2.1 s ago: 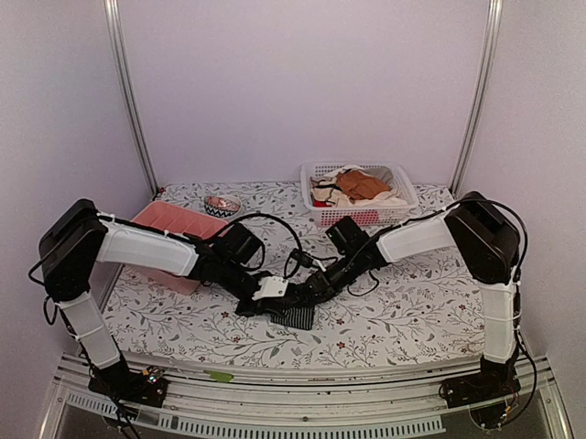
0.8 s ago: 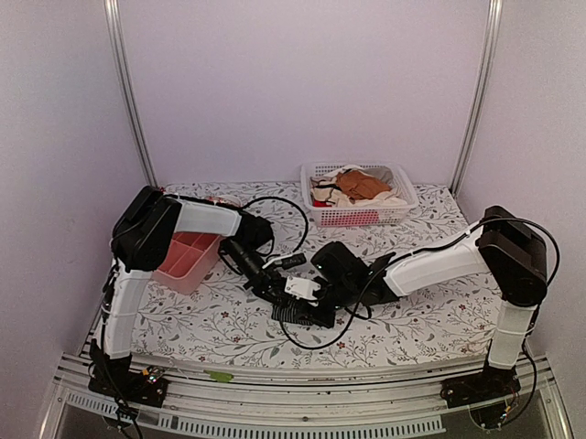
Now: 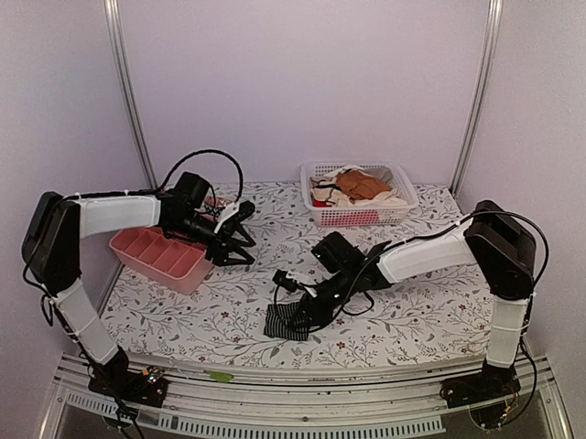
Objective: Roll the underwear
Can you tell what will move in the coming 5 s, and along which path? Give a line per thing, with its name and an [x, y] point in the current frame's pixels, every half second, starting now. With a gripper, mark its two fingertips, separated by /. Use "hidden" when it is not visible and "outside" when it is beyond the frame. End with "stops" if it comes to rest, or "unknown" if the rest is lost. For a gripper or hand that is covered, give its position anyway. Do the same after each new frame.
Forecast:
black striped underwear: [287, 321] [287, 306] [287, 307] [290, 306] [292, 309] [292, 311] stops
robot's left gripper: [254, 246]/[253, 263] [256, 291]/[251, 317] [282, 294]/[278, 317] [285, 305]/[285, 307] [286, 310]/[286, 311] [288, 310]/[287, 311] [287, 311]/[286, 312] [284, 303]/[283, 309] [244, 217]/[251, 244] [257, 273]/[258, 311] [284, 299]/[278, 333]
robot's right gripper: [291, 324]/[291, 323] [291, 305]/[291, 305] [293, 304]/[293, 305] [300, 296]/[305, 296] [323, 293]/[328, 286] [294, 319]/[300, 301] [292, 321]/[295, 304] [293, 315]/[293, 311] [297, 313]/[298, 311] stops

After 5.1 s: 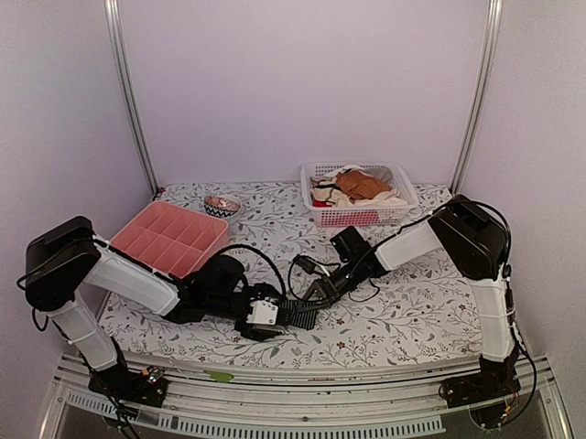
black striped underwear: [293, 314] [293, 313] [289, 310] [265, 282] [208, 212] [166, 209] [152, 202] [151, 211] stops
robot's left gripper: [286, 299]/[280, 332] [294, 301]/[288, 321] [289, 310]/[287, 315] [272, 286]/[271, 290] [186, 202]/[190, 205] [158, 215]/[162, 217] [140, 200]/[144, 202] [144, 213]/[147, 216] [150, 216]/[152, 218] [151, 222]/[156, 225] [145, 211]/[157, 218]
robot's right gripper: [299, 312]/[300, 312] [297, 310]/[298, 311] [303, 298]/[309, 300] [320, 274]/[333, 274] [322, 266]/[341, 266] [324, 264]/[344, 264] [324, 265]/[345, 264] [325, 266]/[346, 266] [324, 266]/[346, 265] [324, 267]/[347, 266] [323, 263]/[345, 261]

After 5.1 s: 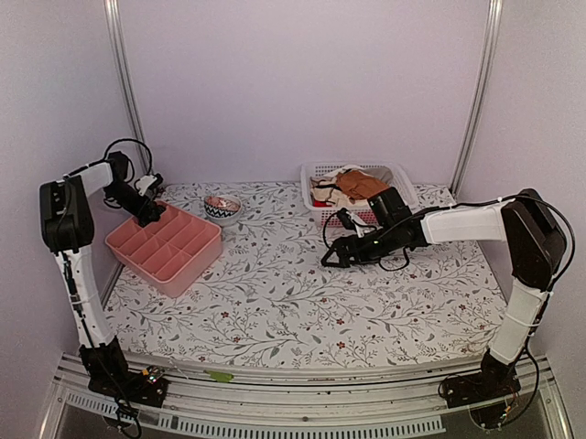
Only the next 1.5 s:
robot's left gripper: [144, 210]/[158, 218] [142, 167]/[161, 179] [181, 114]/[202, 130] [244, 204]/[264, 218]
robot's right gripper: [323, 263]/[345, 261] [326, 241]/[350, 239] [374, 170]/[400, 174] [392, 214]/[416, 224]

